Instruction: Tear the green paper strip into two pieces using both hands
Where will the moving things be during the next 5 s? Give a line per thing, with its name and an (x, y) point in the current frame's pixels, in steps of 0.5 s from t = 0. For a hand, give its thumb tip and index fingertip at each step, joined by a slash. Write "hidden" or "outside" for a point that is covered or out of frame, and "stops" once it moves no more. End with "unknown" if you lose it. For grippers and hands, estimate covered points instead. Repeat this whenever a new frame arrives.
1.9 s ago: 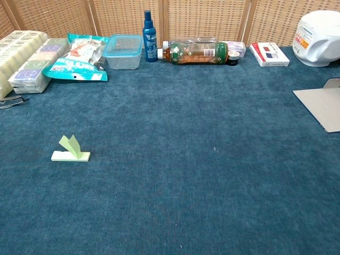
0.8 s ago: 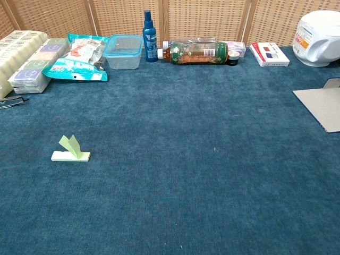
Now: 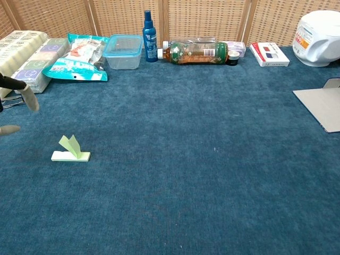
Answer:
left robot hand: (19, 128)/(36, 109) (37, 140)/(44, 127) (38, 145)/(54, 125) (38, 149)/(56, 130) (44, 154)/(59, 138) (53, 159)/(67, 146) (58, 162)/(68, 149) (59, 162)/(67, 150) (59, 162)/(67, 151) stops

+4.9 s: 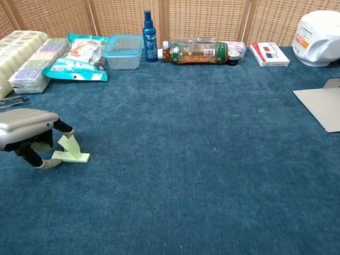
green sticky note pad: (71, 157) (72, 156) (72, 136) (83, 112) (114, 91) (151, 86) (170, 85) (174, 89) (178, 95) (180, 99) (180, 102)
green paper strip: (72, 148) (73, 147) (74, 126) (86, 101) (118, 80) (157, 74) (178, 73) (182, 78) (186, 85) (188, 92) (188, 96)
left robot hand: (61, 161)/(66, 150) (62, 160)/(67, 150) (61, 139)/(68, 130) (71, 114)/(80, 105) (102, 92)/(114, 84) (138, 85)/(150, 77) (157, 83)/(169, 75) (160, 87)/(173, 80) (164, 93)/(176, 85) (167, 97)/(179, 89) (166, 99)/(179, 90)
right robot hand: outside outside outside outside outside (301, 80)/(289, 33) (269, 83)/(259, 42) (247, 89)/(232, 62) (221, 98)/(206, 81) (202, 103)/(187, 85) (197, 101)/(182, 84)

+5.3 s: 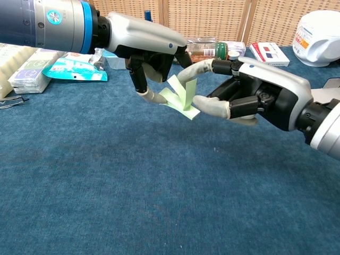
green paper strip: (187, 96) (188, 96) (192, 96) (192, 98) (192, 96) (191, 95) (192, 95) (195, 96) (196, 98) (198, 100) (197, 103)
left robot hand: (166, 101)/(179, 92) (166, 100)/(179, 92) (171, 100)/(183, 92) (169, 103)/(181, 96) (170, 101)/(181, 94) (169, 101)/(181, 94) (169, 100)/(181, 92) (171, 100)/(183, 92) (171, 101)/(182, 94) (169, 102)/(181, 96) (168, 106)/(180, 100)
right robot hand: (194, 99)/(180, 81) (200, 97)/(181, 81) (205, 95)/(183, 80) (209, 93)/(187, 75) (203, 98)/(180, 80) (201, 99)/(178, 82) (205, 99)/(182, 85) (204, 99)/(183, 91) (202, 99)/(187, 96) (201, 99)/(192, 102) (202, 101)/(193, 105)

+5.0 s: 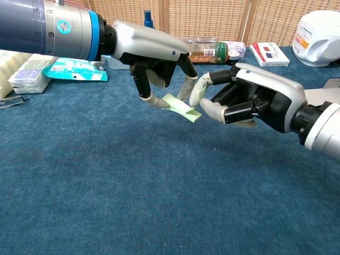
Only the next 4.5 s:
green sticky note pad: (182, 108) (177, 108) (166, 111) (153, 109) (148, 98) (151, 112) (152, 116) stops
green paper strip: (197, 103) (198, 101) (203, 103) (206, 115) (193, 140) (191, 145) stops
left robot hand: (168, 106)/(180, 100) (163, 109)/(175, 103) (153, 113)/(165, 106) (141, 109)/(152, 104) (136, 98)/(147, 93) (134, 93)/(155, 83) (101, 76)/(127, 57) (32, 78)/(59, 52) outside outside
right robot hand: (202, 101)/(193, 105) (205, 100)/(197, 104) (210, 98)/(202, 102) (220, 97)/(209, 91) (234, 97)/(218, 67) (253, 87)/(237, 51) (274, 79)/(259, 40) (304, 77)/(292, 35) (339, 80)/(329, 37) outside

